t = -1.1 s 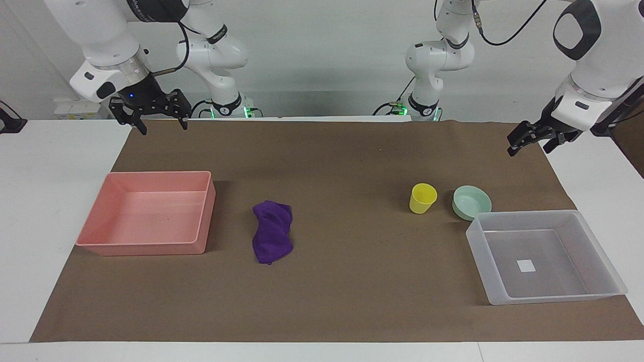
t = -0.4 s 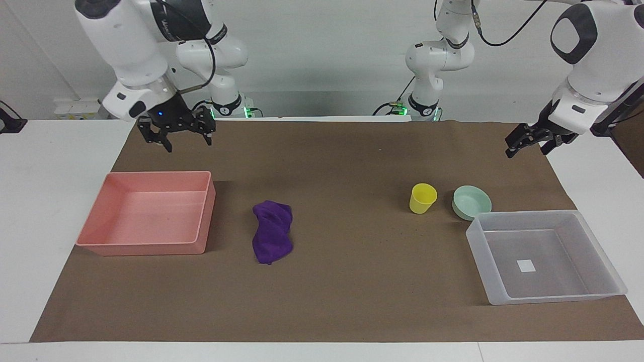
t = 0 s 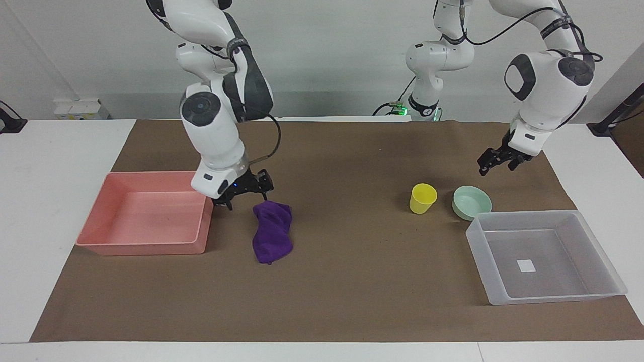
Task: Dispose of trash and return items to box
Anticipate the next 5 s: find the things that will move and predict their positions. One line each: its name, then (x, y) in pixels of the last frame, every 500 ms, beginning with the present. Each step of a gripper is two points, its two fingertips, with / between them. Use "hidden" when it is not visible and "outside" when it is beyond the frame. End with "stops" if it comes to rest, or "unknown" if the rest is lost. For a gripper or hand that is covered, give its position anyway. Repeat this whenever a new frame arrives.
purple cloth: (273, 231) (273, 233) (270, 232) (241, 209) (184, 197) (169, 208) (179, 218) stops
pale green bowl: (471, 202) (471, 202) (467, 195) (490, 181) (524, 214) (519, 252) (517, 257) stops
yellow cup: (423, 198) (423, 198) (423, 198) (423, 198) (423, 198) (423, 198) (423, 198) (423, 198) (423, 198) (424, 198) (458, 199)
robot's left gripper: (483, 174)/(510, 169) (466, 190)/(487, 185) (472, 196)/(476, 195) (503, 177)/(504, 177) (537, 209)/(538, 209) (532, 249)/(533, 249) (526, 247)/(545, 239) (448, 202)/(473, 195) (429, 194)/(453, 188) (432, 196)/(440, 194) (454, 192)/(454, 192)
robot's right gripper: (232, 207)/(264, 198) (255, 231)/(278, 223) (263, 224)/(265, 224) (238, 195)/(240, 194) (175, 178)/(176, 177) (159, 194)/(160, 193) (162, 202)/(174, 200) (158, 183)/(191, 177) (156, 150)/(192, 143) (154, 129)/(189, 122) (155, 133)/(190, 126)

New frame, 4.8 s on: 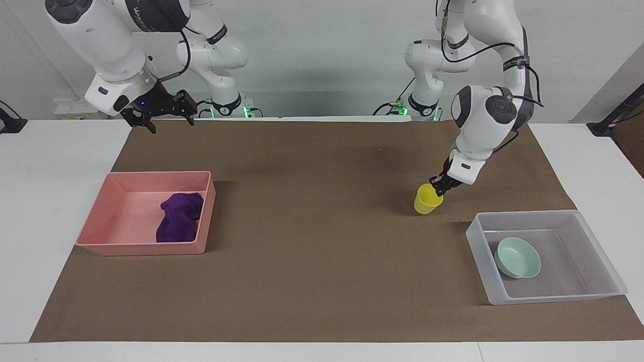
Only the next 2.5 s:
yellow cup: (428, 199) (491, 199) (533, 225) (525, 239) (520, 247) (520, 247)
robot's left gripper: (439, 195)/(440, 195) (504, 189)/(505, 189) (545, 217)/(545, 216) (531, 240)/(532, 239) (515, 224)/(531, 211) (511, 152)/(543, 146)

